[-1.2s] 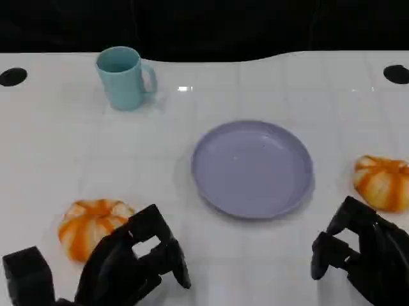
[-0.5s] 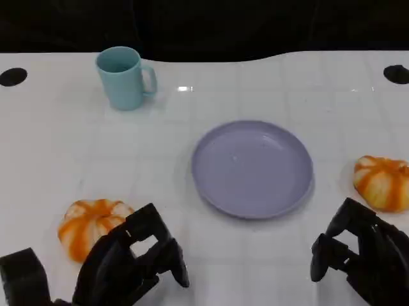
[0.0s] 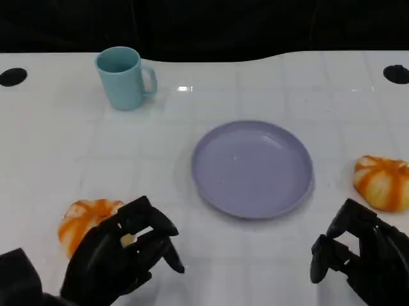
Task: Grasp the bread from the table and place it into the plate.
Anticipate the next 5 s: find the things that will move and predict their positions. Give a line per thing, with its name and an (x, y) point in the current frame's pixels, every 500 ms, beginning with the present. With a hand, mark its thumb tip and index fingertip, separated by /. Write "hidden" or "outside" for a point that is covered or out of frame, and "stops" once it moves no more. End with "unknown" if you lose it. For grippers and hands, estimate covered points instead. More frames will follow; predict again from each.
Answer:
orange-striped bread roll: (97, 230) (97, 230) (97, 230) (97, 230) (98, 230) (101, 230) (109, 221) (123, 199) (146, 171) (179, 146) (217, 139)
left robot hand: (182, 271)/(176, 233) (151, 261)/(164, 203) (111, 252)/(139, 173) (95, 250)/(128, 178) (94, 247)/(126, 190) (103, 241)/(126, 198) (121, 231)/(130, 198) (142, 208)/(140, 185) (160, 175)/(159, 155) (191, 149)/(192, 131) (228, 142)/(230, 125)

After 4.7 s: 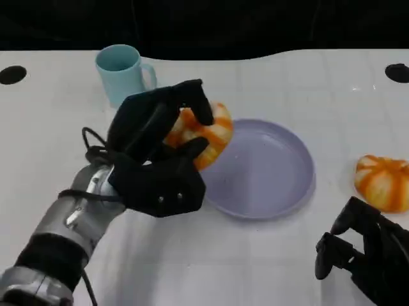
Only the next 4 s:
orange-striped bread roll: (196, 137) (231, 140) (247, 160) (266, 165) stops
left robot hand: (207, 141)/(209, 123) (242, 142)/(245, 127) (255, 160)/(265, 140) (255, 163)/(271, 109) (248, 161)/(263, 98) (230, 168)/(243, 112) (217, 200)/(220, 161) (199, 257)/(187, 218) (194, 287)/(180, 242)

